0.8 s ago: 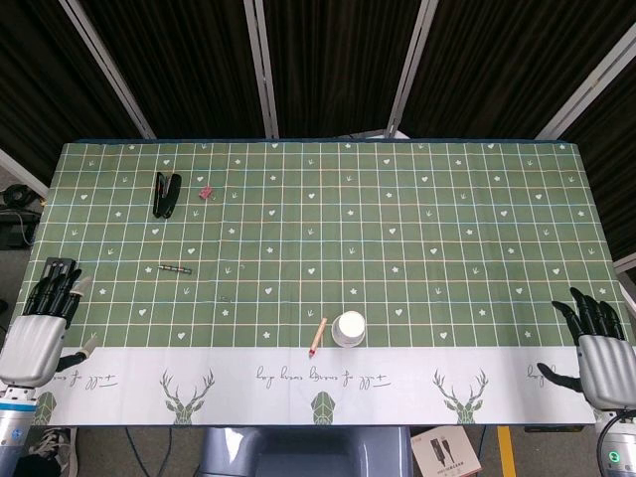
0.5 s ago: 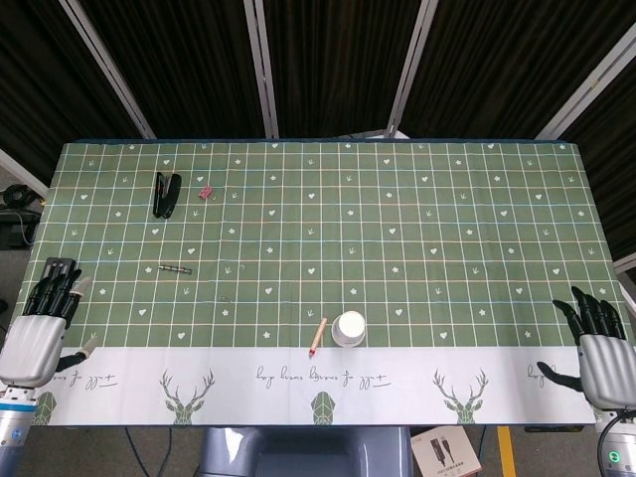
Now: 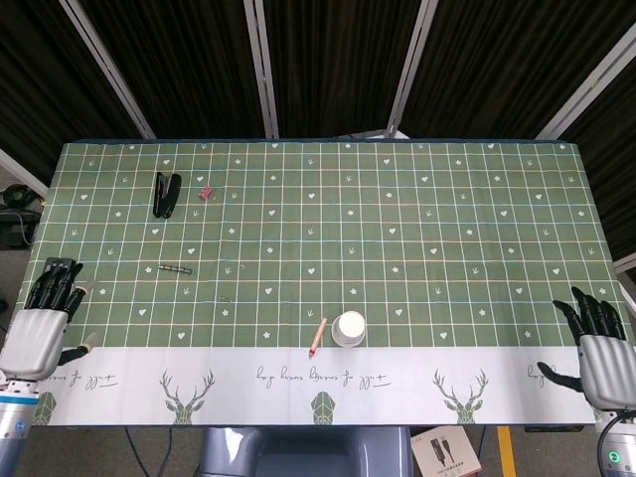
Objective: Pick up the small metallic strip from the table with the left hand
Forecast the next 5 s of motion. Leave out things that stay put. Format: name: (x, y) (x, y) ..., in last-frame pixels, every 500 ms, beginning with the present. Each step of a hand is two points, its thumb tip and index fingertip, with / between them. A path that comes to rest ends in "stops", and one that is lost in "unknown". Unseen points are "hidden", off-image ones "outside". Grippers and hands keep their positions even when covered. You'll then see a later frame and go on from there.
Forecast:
small metallic strip: (175, 268) (175, 268) (175, 268) (175, 268) (175, 268) (175, 268) (176, 268) (178, 253) (188, 242) hidden (197, 269)
left hand: (94, 336)/(92, 283) (100, 290)/(98, 264) (119, 283)/(120, 256) (136, 277)/(141, 249) (147, 274)/(153, 248) (155, 274)/(161, 251) (160, 273)/(165, 256) (163, 255)/(168, 241) (180, 241)/(188, 229) (204, 270)/(215, 266) (191, 270)/(206, 272)

